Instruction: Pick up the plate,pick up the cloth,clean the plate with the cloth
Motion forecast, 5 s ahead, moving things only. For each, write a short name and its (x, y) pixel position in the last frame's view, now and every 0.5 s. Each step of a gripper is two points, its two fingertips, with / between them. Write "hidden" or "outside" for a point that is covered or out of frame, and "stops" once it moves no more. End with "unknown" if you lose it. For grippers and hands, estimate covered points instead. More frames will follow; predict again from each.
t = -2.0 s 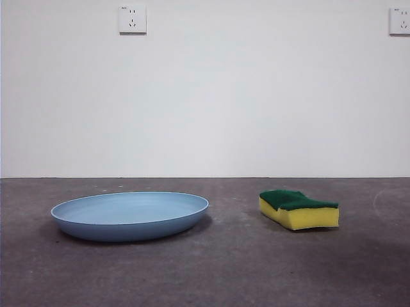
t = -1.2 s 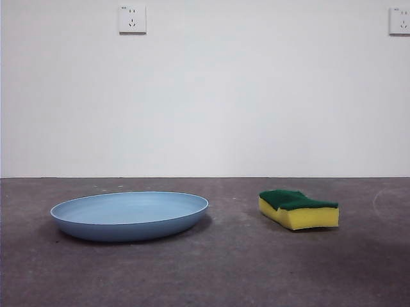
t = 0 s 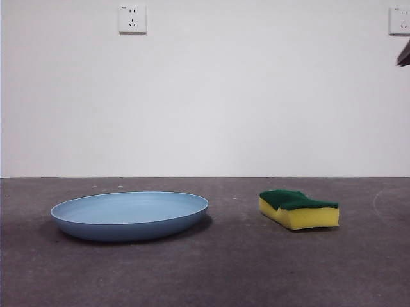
blue plate: (129, 216) (129, 216) (129, 216) (129, 216) (130, 217) (132, 202) (133, 144) (137, 115) (141, 109) (142, 140) (184, 130)
yellow and green sponge: (299, 210) (299, 210) (299, 210) (299, 210) (299, 210) (299, 210) (299, 210) (299, 210) (303, 210) (281, 145) (228, 97)
left gripper: outside (5, 110)/(31, 95) (38, 119)/(77, 105) (61, 199)/(97, 193) (69, 213)/(93, 212) (79, 199)/(84, 199) (78, 133)/(84, 134) (81, 100)/(87, 101) (85, 93)/(92, 93) (89, 118)/(95, 119) (125, 121)/(131, 120)
right gripper: (397, 62)/(400, 66) (371, 80)/(403, 97) (356, 71)/(409, 98) (355, 71)/(409, 98) (355, 71)/(409, 98) (346, 69)/(401, 96) (312, 64)/(367, 89) (277, 141)/(331, 153) (278, 205)/(315, 200) (271, 144)/(289, 138) (224, 95)/(235, 93)

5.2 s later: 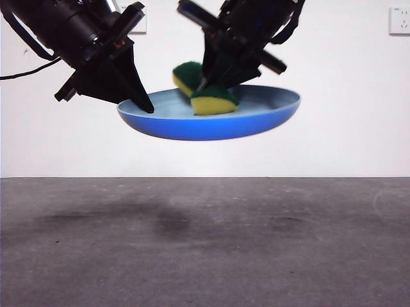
blue plate: (209, 113) (195, 127) (193, 123) (200, 114) (186, 138) (161, 176) (144, 204) (142, 212) stops
yellow and green sponge: (205, 90) (205, 139) (207, 111) (222, 125) (210, 123) (181, 106) hidden (286, 75) (293, 141) (299, 207) (298, 207)
left gripper: (146, 114)/(152, 112) (135, 114)/(140, 114) (133, 115)/(138, 114) (138, 107)/(144, 106) (123, 123)/(129, 123) (101, 158)/(107, 159) (81, 191)/(99, 193) (70, 160)/(113, 159) (62, 95)/(111, 84) (53, 47)/(104, 28) (38, 28)/(90, 29)
right gripper: (199, 90)/(211, 88) (206, 136)/(217, 131) (204, 112)/(214, 108) (219, 126)/(229, 120) (208, 122)/(217, 117) (179, 106)/(188, 103) outside (281, 77)/(292, 70) (274, 144)/(303, 137) (265, 210)/(315, 204) (282, 133)/(344, 120)

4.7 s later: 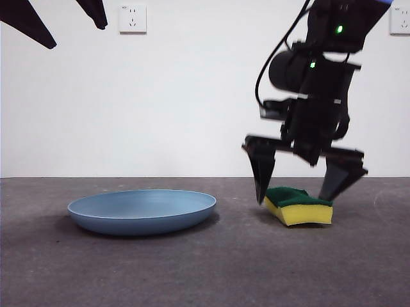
left gripper: (53, 47)/(104, 28) (25, 11)/(77, 29) outside (20, 33)/(25, 28) (19, 29)/(24, 24) outside outside outside outside outside outside
right gripper: (259, 204)/(321, 202) (301, 71)/(365, 47) outside (364, 3)/(368, 6) stops

